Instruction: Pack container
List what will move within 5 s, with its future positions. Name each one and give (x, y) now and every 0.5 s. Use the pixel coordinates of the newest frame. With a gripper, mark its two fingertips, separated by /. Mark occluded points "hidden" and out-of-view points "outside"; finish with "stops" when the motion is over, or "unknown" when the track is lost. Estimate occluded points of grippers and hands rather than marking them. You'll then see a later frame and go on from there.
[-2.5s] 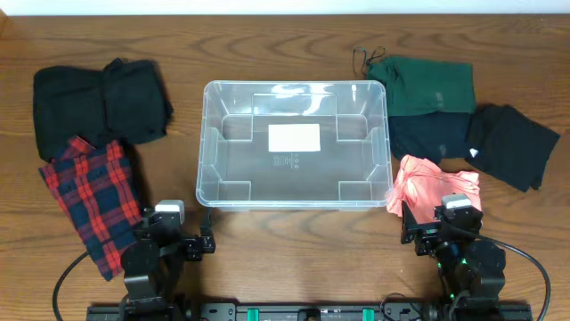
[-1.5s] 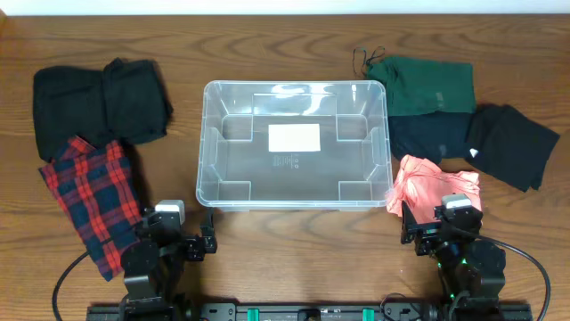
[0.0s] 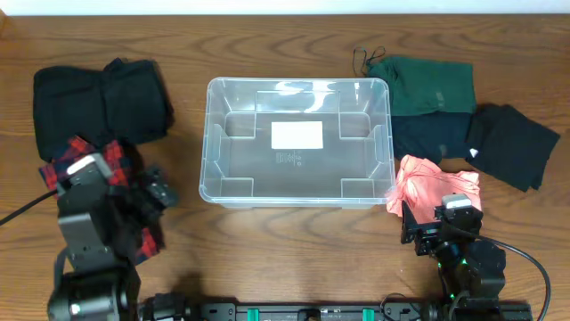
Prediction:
red and navy plaid shirt: (102, 206) (102, 206) (102, 206) (102, 206) (102, 206) (108, 200) (136, 180) (202, 137) (267, 93) (313, 111) (320, 131)
robot's left gripper: (107, 201)/(151, 171) (57, 248)/(79, 201) (45, 264)/(56, 222) (55, 238)/(71, 205) (73, 239)/(88, 209) (90, 223)/(97, 201) (106, 205)/(106, 203) (102, 131)/(103, 130) (238, 85)/(239, 85) (309, 109)/(311, 108) (306, 146)/(307, 145)

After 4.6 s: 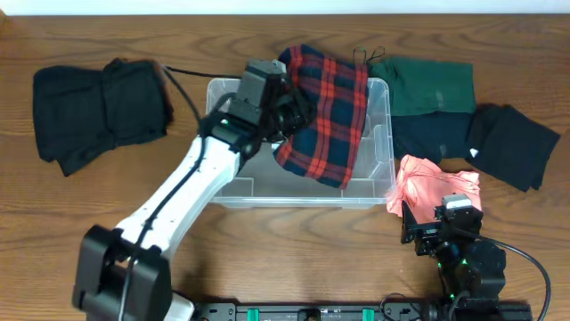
red and navy plaid shirt: (321, 118) (317, 134) (311, 140) (310, 135) stops
large black folded garment: (99, 111) (99, 111) (99, 111) (99, 111) (99, 111) (99, 111) (99, 111) (99, 111) (99, 111) (107, 116) (116, 121)
robot's left gripper: (311, 113)/(312, 111) (305, 151)/(307, 150) (296, 138)/(310, 127) (288, 97)/(308, 94) (295, 135)/(317, 135) (296, 128)/(319, 129) (137, 97)/(176, 76) (20, 177)/(28, 137) (39, 155)/(52, 124) (81, 148)/(101, 121) (122, 155)/(137, 133)

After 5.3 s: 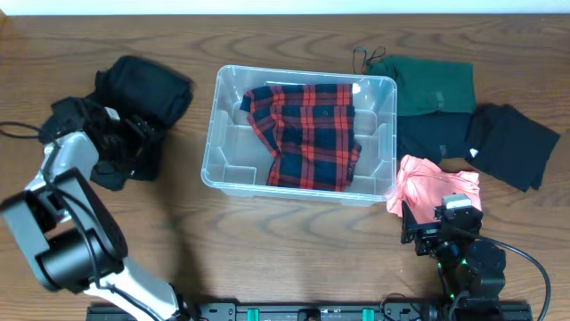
large black folded garment: (121, 124) (121, 124) (121, 124) (125, 117) (131, 112) (125, 112) (194, 43) (319, 120) (344, 117) (344, 95) (341, 101)
robot's left gripper: (148, 155)/(162, 132) (74, 193)/(87, 154) (86, 204)/(92, 171) (100, 170)/(112, 142) (122, 160)/(122, 159) (99, 97)/(99, 96) (194, 41)/(194, 42) (332, 97)/(332, 97) (344, 83)/(344, 83) (345, 83)/(346, 84) (350, 96)/(350, 97)

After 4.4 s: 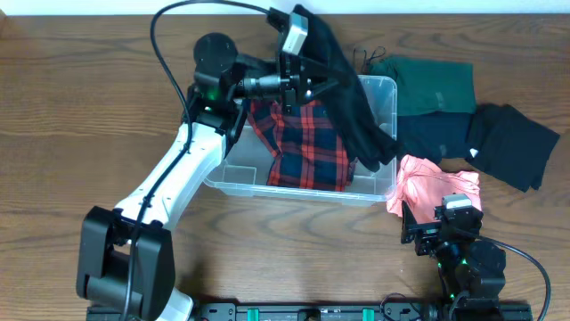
clear plastic bin: (301, 135) (301, 135) (301, 136) (301, 136) (300, 135) (299, 134) (299, 136) (301, 140) (303, 145) (309, 145) (321, 144)
red and navy plaid shirt: (306, 134) (306, 134) (307, 135) (307, 135) (305, 135) (303, 134) (304, 136) (306, 140) (308, 144) (313, 144) (324, 144)
large black folded garment: (345, 95) (344, 98) (328, 111) (315, 120) (311, 116) (308, 112) (300, 117) (290, 128) (280, 140) (282, 142) (292, 142)
robot's left gripper: (346, 77)/(346, 77) (349, 89)/(349, 90) (339, 106)/(339, 107) (270, 72)/(270, 72) (273, 71)/(273, 71) (273, 53)/(273, 52) (260, 80)/(260, 80) (221, 135)/(223, 134) (205, 142)/(227, 137) (213, 131)/(241, 128) (228, 131)/(245, 129)

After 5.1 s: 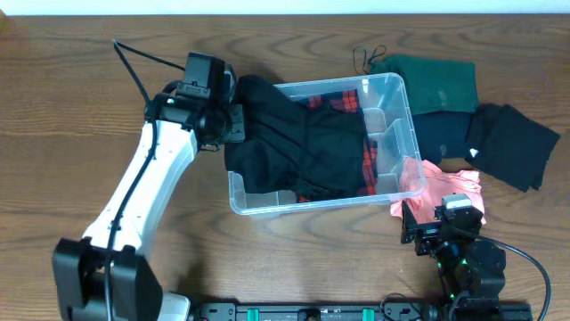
clear plastic bin: (323, 144) (323, 144) (323, 144) (323, 144) (323, 144) (314, 148) (295, 155) (295, 155) (295, 155) (284, 152) (274, 149)
red and navy plaid shirt: (326, 144) (327, 144) (329, 144) (330, 144) (330, 144) (322, 148) (307, 152) (307, 152) (307, 152) (299, 152) (290, 152)
large black folded garment: (295, 143) (297, 146) (299, 149) (300, 151) (300, 151) (293, 155) (270, 165) (270, 165) (270, 165) (261, 159) (253, 154)
robot's left gripper: (231, 130)/(247, 128) (257, 119)/(273, 119) (267, 152)/(282, 152) (252, 131)/(268, 130) (323, 113)/(338, 117) (319, 143)/(333, 147) (243, 127)/(268, 128) (170, 142)/(198, 132) (198, 157)/(214, 152) (190, 122)/(193, 122) (190, 111)/(193, 111)

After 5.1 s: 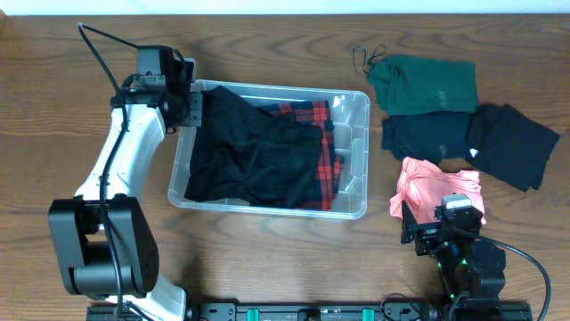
robot's left gripper: (190, 109)/(193, 110) (185, 108)/(190, 108) (158, 97)/(192, 93) (66, 119)/(124, 98) (58, 131)/(116, 107) stops
robot's right gripper: (403, 201)/(451, 195) (403, 201)/(451, 195) (403, 201)/(451, 195) (403, 201)/(451, 195) (403, 189)/(448, 183) (401, 148)/(441, 144) (409, 73)/(450, 73) (539, 104)/(567, 131) (540, 146)/(559, 172) (536, 151)/(555, 175) (530, 154)/(537, 167)

